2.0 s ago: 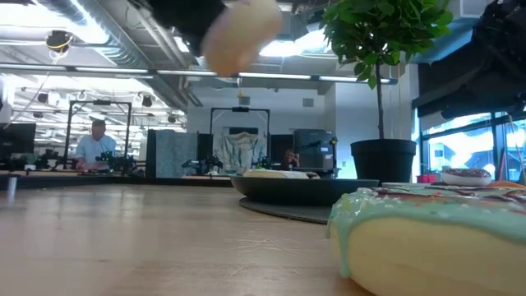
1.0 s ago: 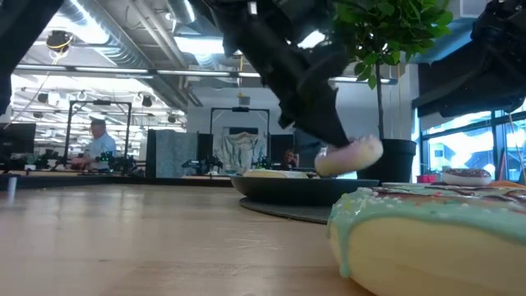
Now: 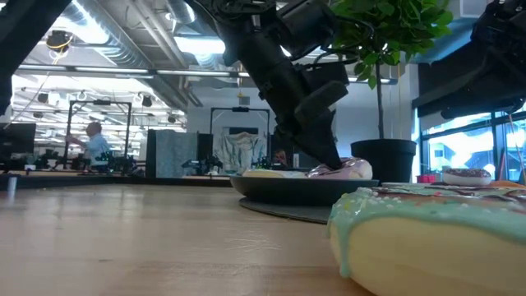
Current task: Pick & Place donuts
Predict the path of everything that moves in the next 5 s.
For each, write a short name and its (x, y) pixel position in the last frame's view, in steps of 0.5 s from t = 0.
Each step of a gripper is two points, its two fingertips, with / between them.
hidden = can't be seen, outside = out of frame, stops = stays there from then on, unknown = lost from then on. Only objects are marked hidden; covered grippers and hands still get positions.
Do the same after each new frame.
green frosted donut: (450, 245) (450, 245) (450, 245) (450, 245) (450, 246) (449, 246) (373, 168) (316, 128) (303, 149) (303, 158) (303, 160)
robot's left gripper: (334, 168)/(336, 168) (333, 167)/(339, 166) (360, 113)/(363, 104) (426, 105)/(429, 91) (418, 203)/(426, 204) (413, 214)/(421, 215) (362, 182)/(362, 182) (317, 88)/(317, 87) (301, 134)/(301, 134) (300, 147)/(300, 147) (298, 152)/(299, 151)

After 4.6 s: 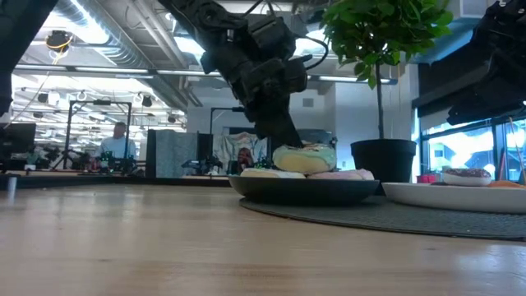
robot's left gripper: (300, 150)/(300, 149) (298, 153)/(299, 151) (291, 155)/(293, 149) (272, 71)/(267, 57) (187, 65)/(180, 49) (166, 72)/(160, 58) (158, 71)/(152, 57) (144, 71)/(137, 58) (141, 87)/(137, 76) stops
robot's right gripper: (452, 113)/(451, 120) (452, 113)/(451, 120) (452, 114)/(451, 120) (469, 107)/(464, 114) (485, 43)/(469, 57) (496, 31)/(472, 50) (477, 35)/(460, 50) (475, 41)/(459, 54) (469, 48)/(456, 58) (471, 49)/(457, 56) outside

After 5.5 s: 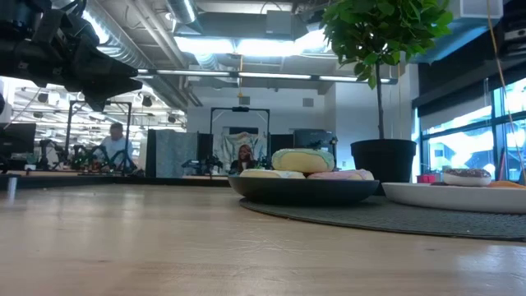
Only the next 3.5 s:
robot's right gripper: outside outside outside/(476, 15) (468, 37)/(445, 49) stops

